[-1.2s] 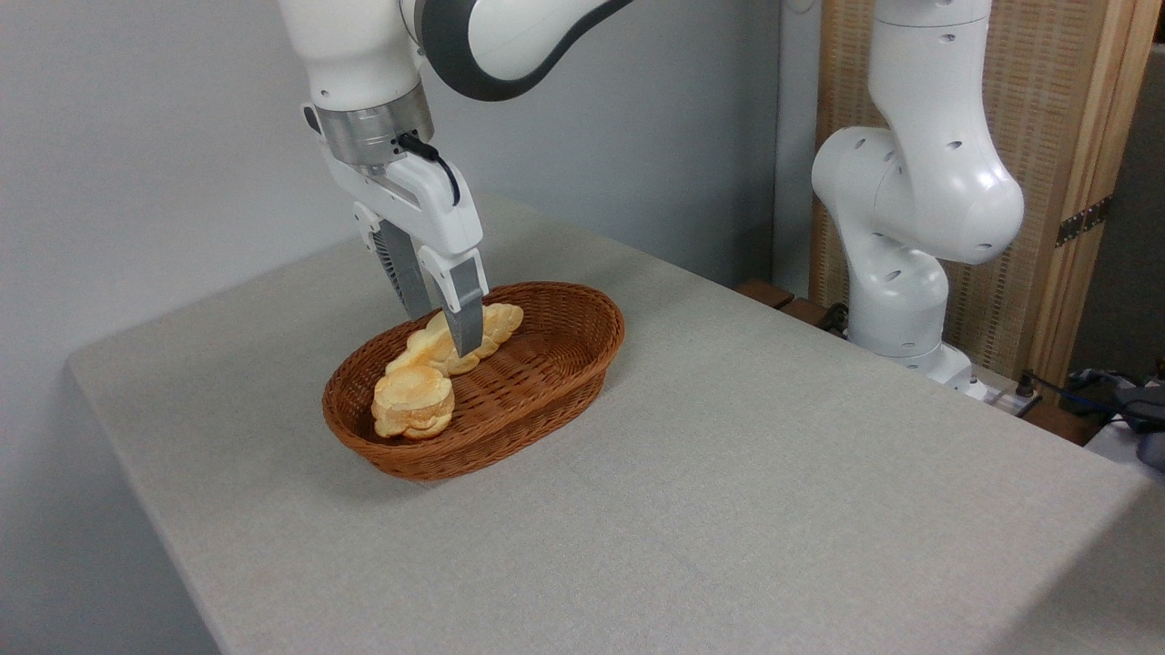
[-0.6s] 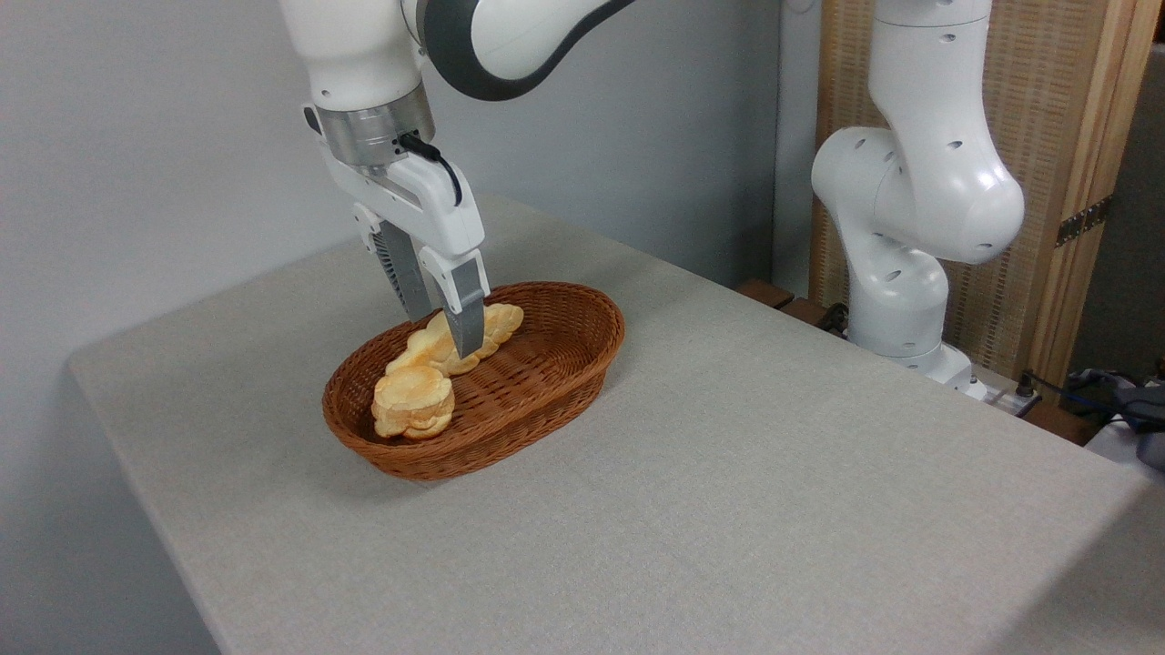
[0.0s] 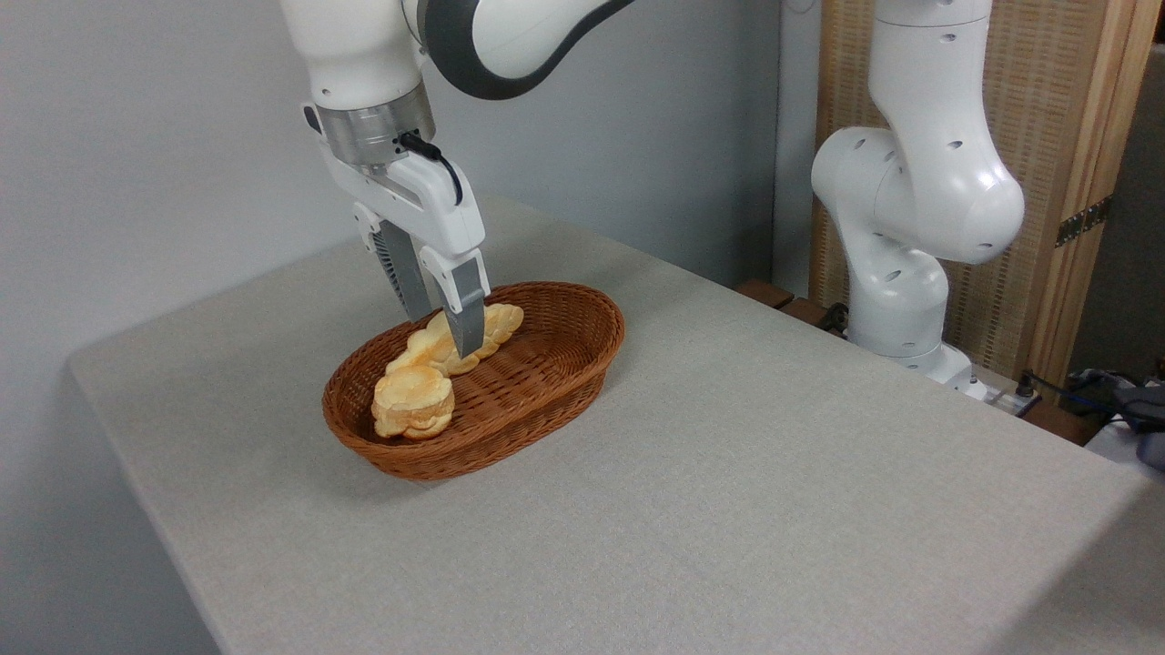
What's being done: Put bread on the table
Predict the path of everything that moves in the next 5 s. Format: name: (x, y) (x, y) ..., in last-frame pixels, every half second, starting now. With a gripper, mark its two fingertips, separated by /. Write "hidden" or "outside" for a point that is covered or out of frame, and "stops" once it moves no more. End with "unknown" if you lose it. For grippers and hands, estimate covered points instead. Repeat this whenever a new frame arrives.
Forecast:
long braided bread: (455, 340) (455, 340) (455, 340) (455, 340) (455, 340) (455, 340) (456, 341) (454, 341) (441, 335) (439, 349) (458, 398)
robot gripper: (466, 355)/(417, 318) (463, 351)/(415, 315) (459, 347)/(414, 312) (461, 347)/(420, 314) (464, 349)/(428, 317) (467, 353)/(433, 322) (463, 350)/(435, 324) (456, 343)/(436, 325) (446, 332)/(426, 316) (447, 341)/(424, 323) (471, 383)/(442, 362)

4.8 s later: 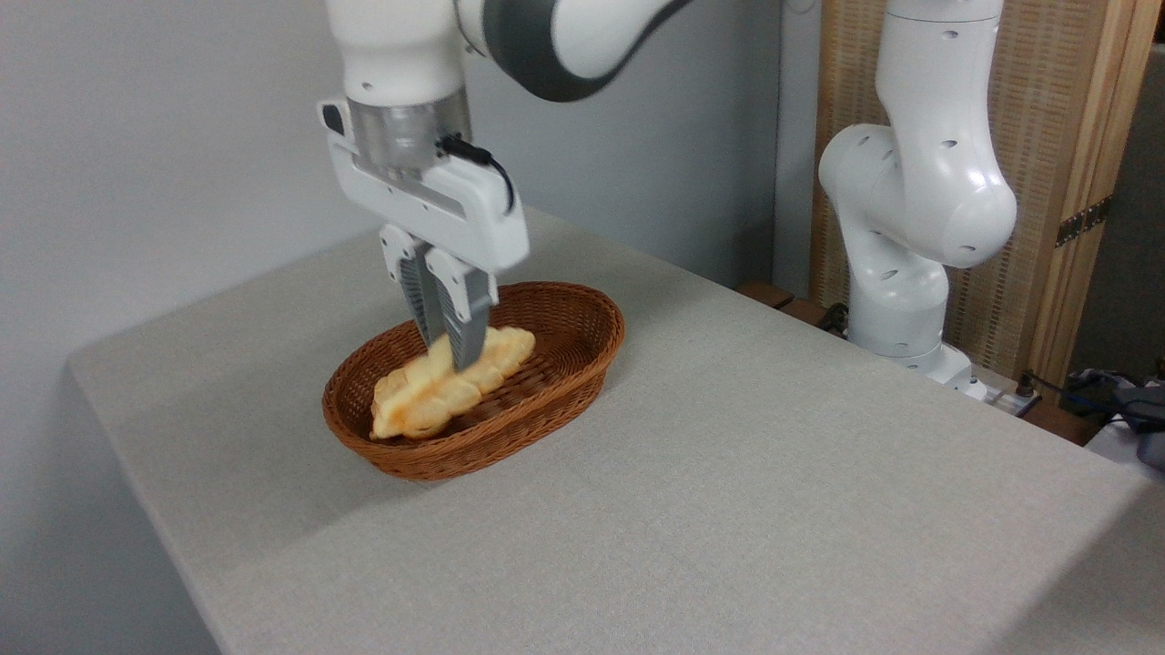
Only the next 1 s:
long braided bread: (451, 380) (467, 424) (482, 468)
robot gripper: (462, 369)/(435, 349) (485, 404)/(452, 381) (508, 439)/(470, 413)

